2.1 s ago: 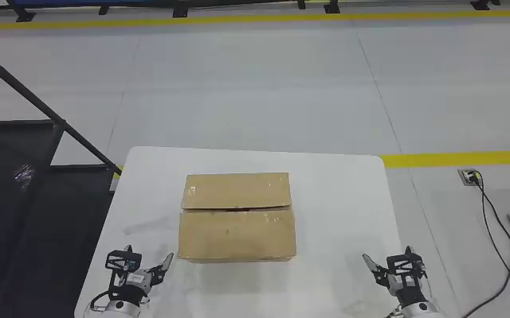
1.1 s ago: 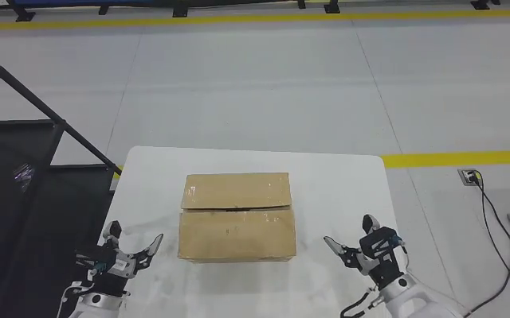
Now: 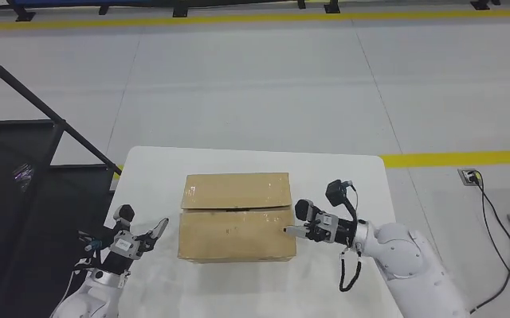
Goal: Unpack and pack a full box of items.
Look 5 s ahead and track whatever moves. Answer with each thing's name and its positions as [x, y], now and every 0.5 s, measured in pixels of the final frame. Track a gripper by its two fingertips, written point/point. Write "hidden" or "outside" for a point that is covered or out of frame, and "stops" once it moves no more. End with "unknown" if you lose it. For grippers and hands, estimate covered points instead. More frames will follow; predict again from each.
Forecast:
robot's left gripper: [123, 206]/[168, 221] [123, 201]/[170, 215] [143, 211]/[185, 244] [162, 230]/[194, 272] stops
robot's right gripper: [285, 232]/[297, 206] [295, 265]/[286, 222] outside/[284, 266] [285, 294]/[282, 246] [282, 260]/[283, 227] [275, 219]/[274, 221] [267, 191]/[268, 199] [250, 166]/[268, 170] [250, 162]/[264, 169] [254, 135]/[270, 153] [249, 134]/[264, 152]

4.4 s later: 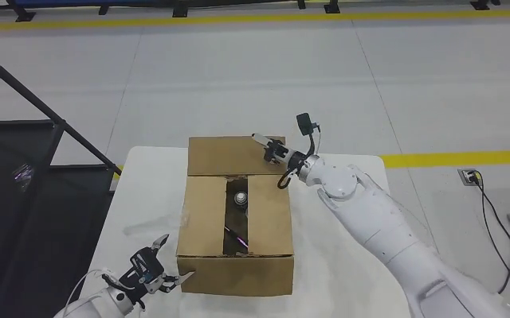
shiny purple rod: [237, 238] [237, 238] [237, 238] [237, 238] [237, 238] [234, 236] [229, 235] [229, 235] [228, 233] [227, 233] [232, 231]
robot's left gripper: [163, 231]/[194, 273] [163, 231]/[194, 273] [163, 231]/[194, 273] [161, 230]/[194, 271] [130, 227]/[172, 261] [139, 233]/[180, 268] [146, 229]/[188, 262] [139, 224]/[183, 253] [119, 225]/[165, 246] [109, 227]/[156, 246] [112, 227]/[158, 246]
robot's right gripper: [253, 135]/[269, 152] [252, 135]/[269, 154] [222, 178]/[235, 188] [215, 190]/[233, 203] [210, 194]/[231, 209] [204, 186]/[220, 206] [195, 181]/[207, 200] [173, 177]/[187, 194] [176, 186]/[188, 201] [190, 190]/[217, 200] [210, 196]/[238, 201]

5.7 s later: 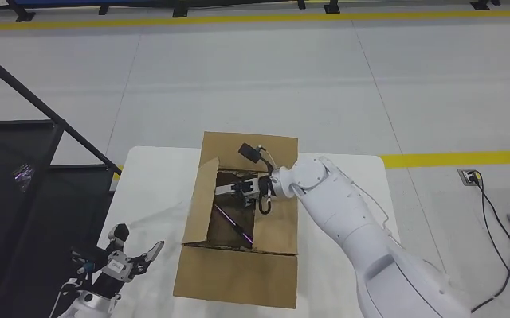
robot's left gripper: [118, 224]/[163, 243] [117, 226]/[163, 243] [115, 225]/[161, 236] [98, 225]/[146, 232] [69, 244]/[122, 251] [81, 237]/[133, 248] [102, 217]/[150, 227] [105, 217]/[152, 226] [83, 221]/[136, 232] [115, 215]/[167, 254] [200, 208]/[241, 252]
robot's right gripper: [215, 190]/[239, 198] [206, 185]/[226, 196] [183, 180]/[204, 189] [155, 180]/[181, 188] [136, 179]/[171, 184] [137, 190]/[175, 192] [129, 194]/[164, 194] [145, 192]/[158, 180] [183, 186]/[188, 175] [235, 191]/[232, 172] [305, 203]/[294, 174]

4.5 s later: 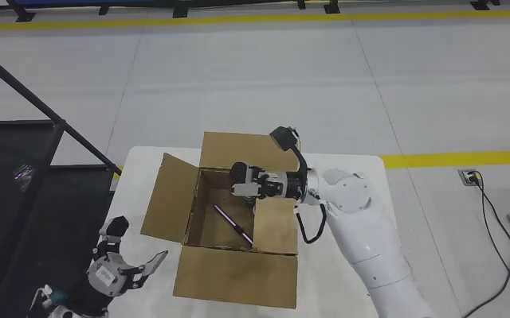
robot's left gripper: [115, 215]/[167, 254] [200, 208]/[241, 252] [203, 201]/[246, 236] [242, 211]/[274, 223] [255, 219]/[279, 224] [263, 211]/[285, 222] [289, 201]/[315, 224] [313, 205]/[342, 238] [320, 211]/[353, 241] [320, 204]/[354, 235] [247, 182]/[282, 209]
robot's right gripper: [235, 191]/[232, 172] [305, 203]/[294, 174] [307, 203]/[295, 173] [326, 209]/[317, 176] [326, 209]/[318, 177] [323, 211]/[316, 178] [358, 218]/[348, 177] [394, 234]/[383, 191] [403, 228]/[391, 193] [397, 225]/[390, 191] [345, 205]/[366, 172]

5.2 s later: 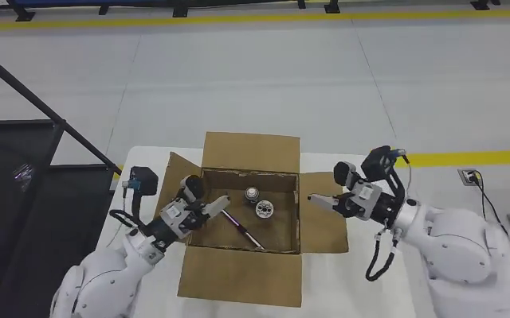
blue spray can: [252, 196] [251, 196] [251, 196] [248, 195] [245, 192] [256, 178] [368, 169] [375, 195] [377, 200] stops
robot's left gripper: [198, 179]/[229, 200] [112, 203]/[135, 217] [105, 208]/[125, 223] stops
robot's right gripper: [309, 201]/[337, 168] [242, 218]/[269, 188] [234, 210]/[265, 186] [236, 205]/[261, 186] [229, 198]/[237, 191] [253, 179]/[264, 169] [364, 167]/[377, 166] [371, 192]/[382, 193] [360, 195]/[393, 198] [334, 166]/[381, 153] [243, 225]/[273, 195]

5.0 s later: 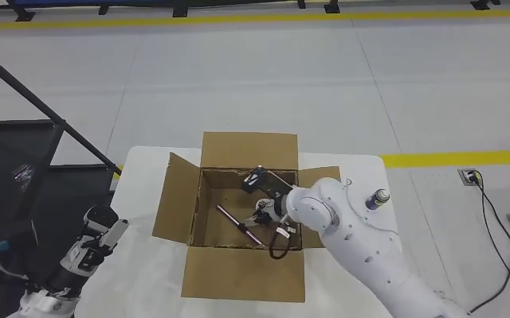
round silver metal part: [265, 207] [265, 207] [253, 201] [307, 188] [377, 220] [381, 231] [382, 232] hidden hidden [382, 232] [382, 232]
robot's left gripper: [105, 208]/[125, 224] [105, 208]/[125, 223] [105, 208]/[125, 224] [105, 208]/[125, 224] [105, 208]/[125, 224] [105, 208]/[125, 224] [105, 208]/[125, 224] [105, 208]/[125, 224] [94, 214]/[115, 226] stops
robot's right gripper: [243, 225]/[273, 195] [250, 219]/[278, 196] [243, 206]/[257, 194] [295, 184]/[315, 175] [365, 214]/[384, 216] [372, 227]/[390, 231] [366, 223]/[400, 231] [341, 183]/[391, 176] [230, 222]/[261, 189] [226, 233]/[251, 205] [232, 235]/[250, 215]

